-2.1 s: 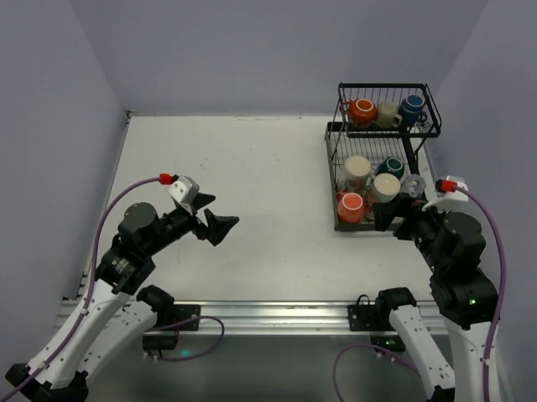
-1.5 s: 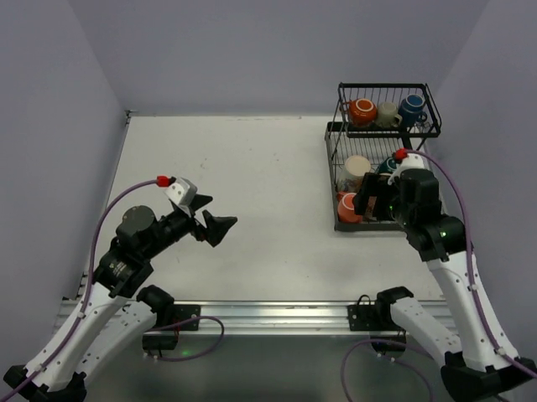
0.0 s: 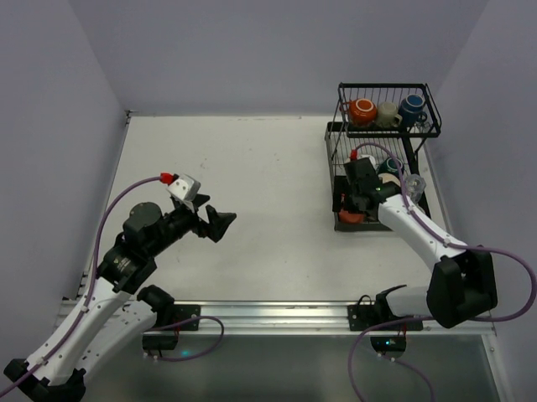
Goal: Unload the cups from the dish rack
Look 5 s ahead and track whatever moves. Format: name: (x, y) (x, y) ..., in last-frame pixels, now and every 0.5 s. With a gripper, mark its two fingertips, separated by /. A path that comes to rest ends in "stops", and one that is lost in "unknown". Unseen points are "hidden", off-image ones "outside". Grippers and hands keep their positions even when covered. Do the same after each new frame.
orange mug with white interior: (351, 208) (350, 206) (341, 203) (311, 200) (296, 208) (278, 190) (219, 162) (176, 170) (170, 171) stops
robot's left gripper: (211, 198)/(235, 214) (213, 199)/(237, 215) (248, 208)/(260, 219) (281, 220)/(285, 227) (290, 213)/(294, 217) (287, 203)/(288, 203) (213, 161)/(214, 161) (185, 171)/(186, 171) (168, 170)/(194, 167) (214, 156)/(242, 163) (217, 197)/(239, 215)
robot's right gripper: (339, 206)/(364, 207) (343, 203)/(366, 205) (339, 200)/(362, 203) (312, 199)/(322, 201) (302, 208)/(307, 210) (301, 211)/(305, 214) (305, 227)/(319, 225) (307, 234)/(324, 230) (307, 233)/(325, 228) (329, 205)/(353, 205) (371, 185)/(402, 195)

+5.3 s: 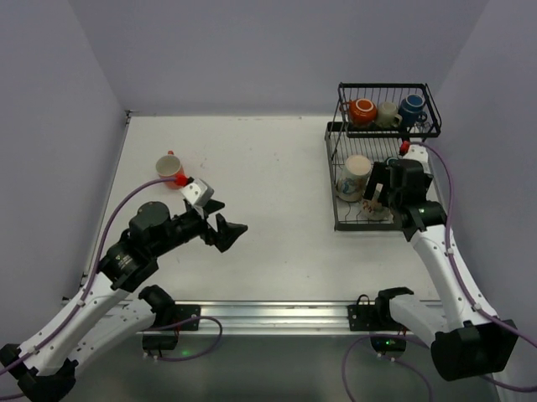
tall cream mug with red and teal pattern: (381, 197) (381, 197) (381, 197) (381, 197) (372, 197) (342, 205) (303, 207) (278, 194) (217, 163) (208, 160) (208, 161)
robot's left gripper: (225, 205)/(247, 226) (225, 205)/(247, 226) (226, 205)/(248, 225) (226, 204)/(249, 223) (246, 207)/(264, 223) (281, 216)/(292, 221) (294, 211)/(298, 215) (281, 201)/(282, 202) (218, 158)/(221, 158) (218, 164)/(221, 164) (209, 157)/(222, 159)
robot's right gripper: (373, 188)/(404, 196) (370, 188)/(400, 193) (367, 183)/(396, 188) (371, 184)/(395, 189) (379, 174)/(404, 182) (346, 191)/(364, 197) (306, 200)/(315, 202) (296, 194)/(303, 198) (295, 209)/(308, 209) (299, 219)/(316, 216) (308, 207)/(330, 204)

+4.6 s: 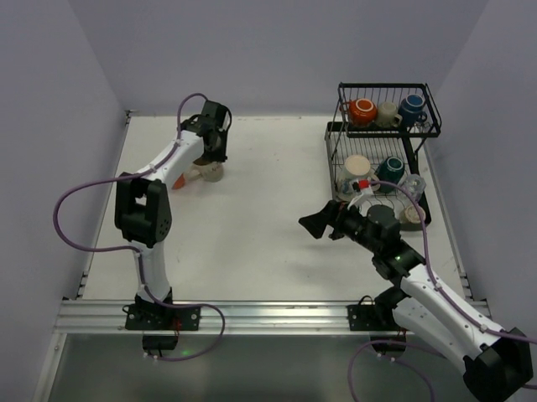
tall cream mug with blue pattern: (353, 178) (353, 178) (353, 178) (353, 178) (353, 178) (354, 178) (355, 180) (348, 182) (325, 186) (312, 188) (295, 190)
robot's left gripper: (215, 160)/(221, 161) (205, 155)/(225, 158) (214, 140)/(245, 147) (229, 189)/(254, 204) (231, 190)/(255, 205) (230, 190)/(255, 205) (240, 191)/(263, 205) (277, 196)/(293, 207) (297, 198)/(309, 205) (303, 201)/(305, 201) (292, 201)/(292, 201)
robot's right gripper: (300, 220)/(318, 217) (313, 203)/(337, 200) (345, 184)/(374, 189) (347, 171)/(377, 173) (342, 162)/(372, 163) (343, 165)/(368, 165) (349, 167)/(373, 169) (351, 164)/(374, 169) (332, 170)/(349, 175) (322, 176)/(332, 183) (313, 178)/(323, 186)

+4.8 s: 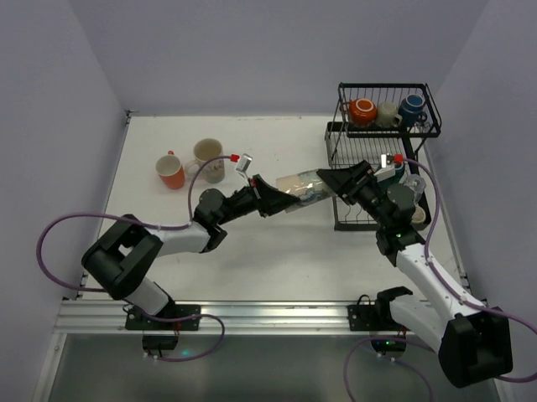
tall cream mug with blue pattern: (304, 189) (285, 192) (264, 171) (250, 157) stops
robot's left gripper: (299, 198)/(299, 198) (283, 198)/(284, 199) (268, 165)/(270, 165) (260, 164)/(262, 164) (256, 158)/(262, 160) (251, 151)/(268, 157) (251, 131)/(281, 143) (222, 188)/(246, 207) (223, 201)/(247, 222) stops
robot's right gripper: (318, 171)/(326, 180) (311, 181)/(321, 188) (315, 191)/(330, 194) (315, 199)/(332, 200) (315, 199)/(334, 200) (326, 189)/(348, 191) (356, 183)/(376, 190) (376, 166)/(402, 178) (381, 158)/(410, 167) (377, 161)/(405, 167) (378, 158)/(403, 163)

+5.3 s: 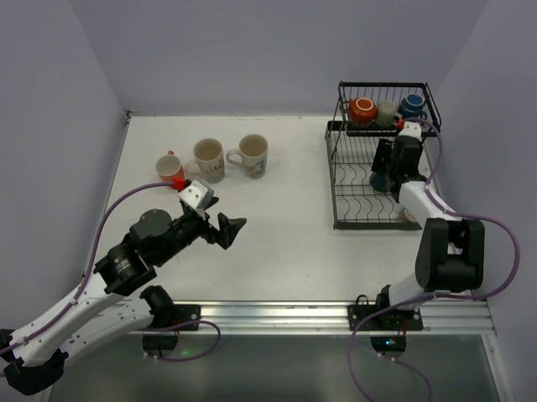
dark green mug: (383, 176) (365, 183) (354, 190) (352, 202) (350, 203) (350, 203) (348, 194) (310, 187) (298, 194) (289, 180) (292, 164)
robot's left gripper: (220, 199)/(246, 219) (219, 199)/(245, 218) (235, 202)/(259, 221) (276, 205)/(295, 218) (270, 199)/(290, 212) (264, 205)/(284, 219) (273, 208)/(291, 222) (287, 208)/(302, 218) (293, 208)/(295, 209) (287, 193)/(287, 193) (302, 170)/(303, 170)
robot's right gripper: (380, 161)/(401, 165) (362, 167)/(383, 171) (358, 171)/(377, 177) (358, 163)/(373, 169) (340, 183)/(366, 189) (340, 196)/(363, 201) (343, 186)/(366, 191) (312, 182)/(323, 185) (303, 193)/(307, 197) (303, 194)/(311, 199) (321, 204)/(337, 206)

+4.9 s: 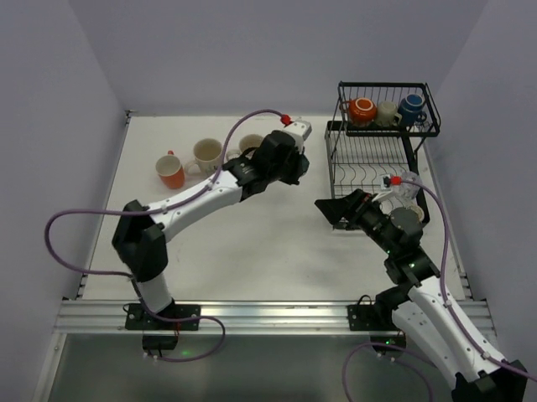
clear drinking glass: (406, 187) (406, 187) (406, 187) (406, 187) (406, 187) hidden hidden hidden hidden hidden (300, 199)
robot's left gripper: (300, 170)/(301, 171) (300, 174)/(300, 175) (292, 163)/(302, 168) (286, 154)/(308, 164) (263, 127)/(294, 136) (210, 182)/(238, 197) (210, 199)/(236, 217) (212, 200)/(239, 218) (214, 199)/(241, 216) (241, 199)/(263, 215) (277, 202)/(289, 208)
robot's right gripper: (317, 201)/(332, 203) (328, 213)/(346, 211) (323, 213)/(342, 211) (321, 211)/(341, 210) (324, 196)/(344, 197) (371, 180)/(397, 194) (395, 174)/(420, 190) (396, 177)/(416, 189) (398, 175)/(415, 185) (343, 174)/(358, 178) (307, 200)/(312, 198)

